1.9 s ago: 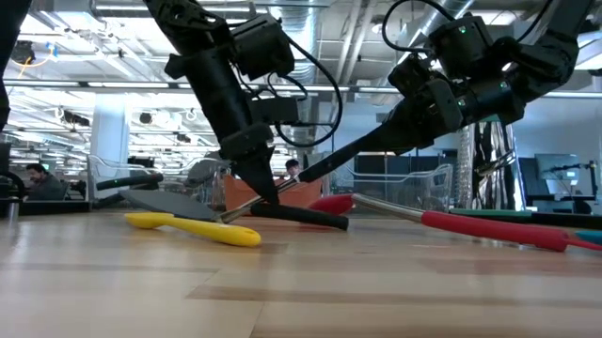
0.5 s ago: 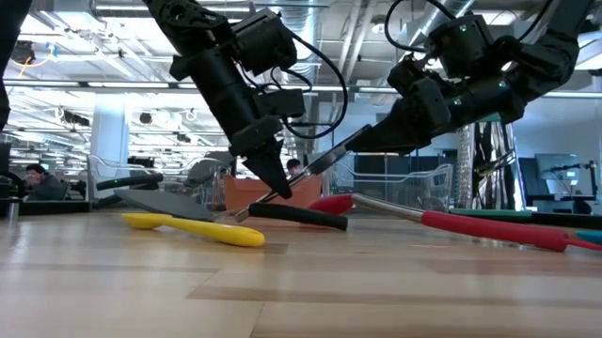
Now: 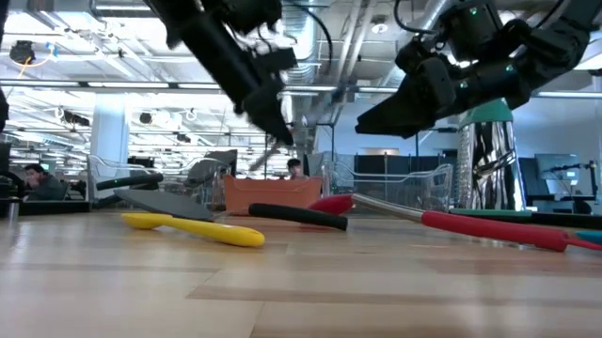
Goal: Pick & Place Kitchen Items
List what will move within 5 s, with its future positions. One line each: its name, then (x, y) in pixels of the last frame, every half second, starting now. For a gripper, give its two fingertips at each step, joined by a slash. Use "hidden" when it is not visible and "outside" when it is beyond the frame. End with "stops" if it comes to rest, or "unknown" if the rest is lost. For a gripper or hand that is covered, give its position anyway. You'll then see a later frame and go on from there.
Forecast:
black-handled metal knife: (297, 127) (278, 73) (279, 129) (277, 155) (279, 161) (279, 161) hidden hidden hidden hidden hidden
robot's left gripper: (291, 142)/(291, 143) (270, 92)/(270, 92) (271, 143)/(271, 143) (267, 171)/(267, 171) (269, 178)/(269, 178) (269, 178)/(270, 178) (268, 176)/(272, 177) (288, 151)/(288, 151) (258, 64)/(258, 64) (193, 26)/(193, 26) (189, 28)/(189, 28)
robot's right gripper: (357, 120)/(354, 128) (363, 115)/(360, 123) (362, 114)/(359, 122) (362, 115)/(359, 123) (362, 115)/(359, 123) (362, 115)/(359, 123) (362, 115)/(359, 123) (362, 115)/(359, 123) (362, 115)/(359, 123) (359, 107)/(357, 116) (356, 96)/(354, 104)

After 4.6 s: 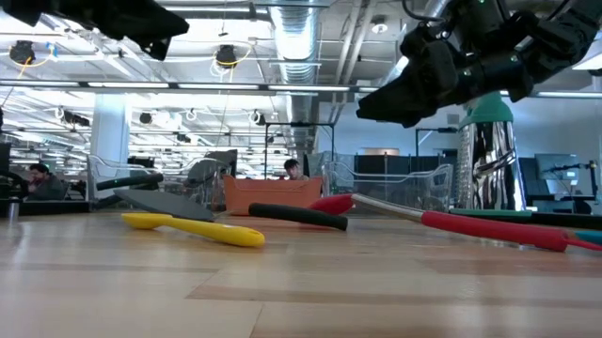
red slotted spoon: (447, 222) (447, 222) (447, 222) (447, 222) (447, 222) (446, 221) (442, 217) (410, 146) (373, 87) (357, 89) (365, 127)
robot's right gripper: (358, 103)/(356, 112) (356, 94)/(354, 105) (344, 57)/(339, 72) (377, 133)/(384, 143) (382, 145)/(389, 157) (397, 212)/(410, 221) (390, 225)/(395, 229) (372, 153)/(375, 156) (353, 73)/(356, 73) (350, 96)/(353, 95) (355, 139)/(356, 137)

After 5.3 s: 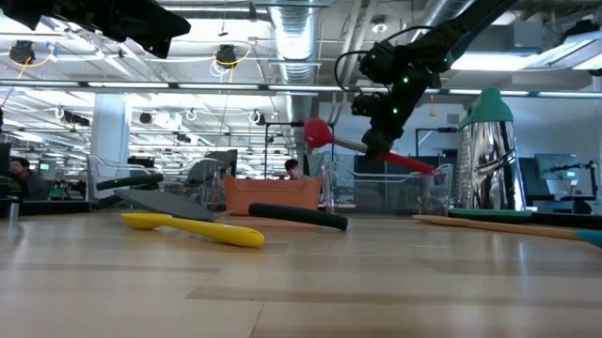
red slotted spoon: (369, 150) (375, 162) (376, 163) (372, 174) (369, 185) stops
robot's right gripper: (366, 158)/(368, 156) (372, 170)/(373, 169) (368, 171)/(369, 170) (366, 191)/(367, 190) (361, 186)/(367, 182) (365, 136)/(374, 138) (396, 114)/(397, 115) (411, 80)/(411, 80) (475, 111)/(476, 112) (489, 122)/(489, 123) outside

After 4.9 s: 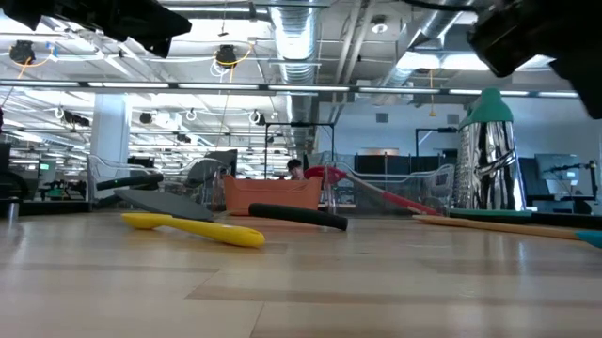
teal silicone spoon: (596, 238) (596, 238) (596, 238) (596, 238) (595, 238) (586, 211) (567, 142) (450, 102) (380, 107) (375, 135) (378, 159)
robot's left gripper: (190, 27)/(189, 27) (196, 2)/(196, 2) outside outside outside stops
robot's right gripper: outside outside outside outside outside outside outside (456, 112)/(458, 112) (385, 119)/(386, 118) (383, 140)/(384, 139) (381, 168)/(382, 168)

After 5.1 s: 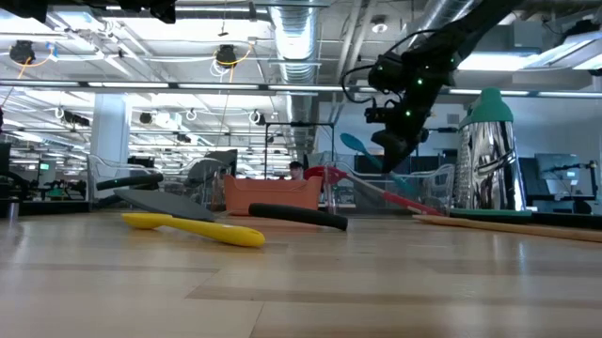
teal silicone spoon: (378, 163) (379, 172) (378, 188) (374, 212) stops
wooden spatula: (519, 229) (519, 229) (519, 229) (519, 229) (519, 229) (519, 229) (519, 229) (519, 229) (519, 229) (509, 230) (503, 230)
robot's right gripper: (383, 172)/(384, 172) (384, 181)/(385, 181) (383, 182)/(388, 180) (385, 158)/(392, 155) (430, 118)/(432, 118) (436, 79)/(436, 79) (472, 111)/(472, 111) (460, 188)/(460, 188) (449, 216)/(449, 216) (432, 219)/(432, 219) (413, 213)/(413, 213)

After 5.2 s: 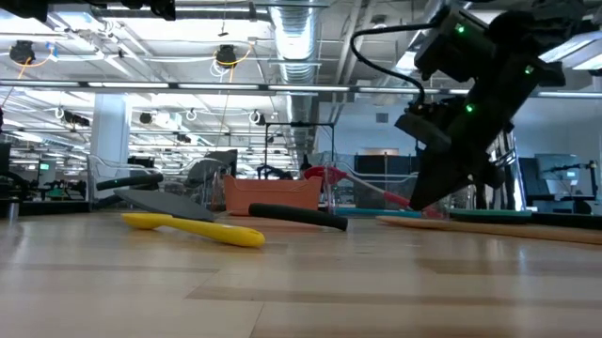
robot's left gripper: outside outside outside (251, 14)/(251, 14) (266, 35)/(266, 35) (304, 79)/(304, 79) (309, 83)/(309, 83) (303, 104)/(303, 104) (338, 156)/(338, 156) (334, 166)/(334, 166) (361, 178)/(361, 178)
robot's right gripper: (411, 208)/(411, 208) (482, 207)/(482, 207) outside outside outside outside outside outside outside outside outside

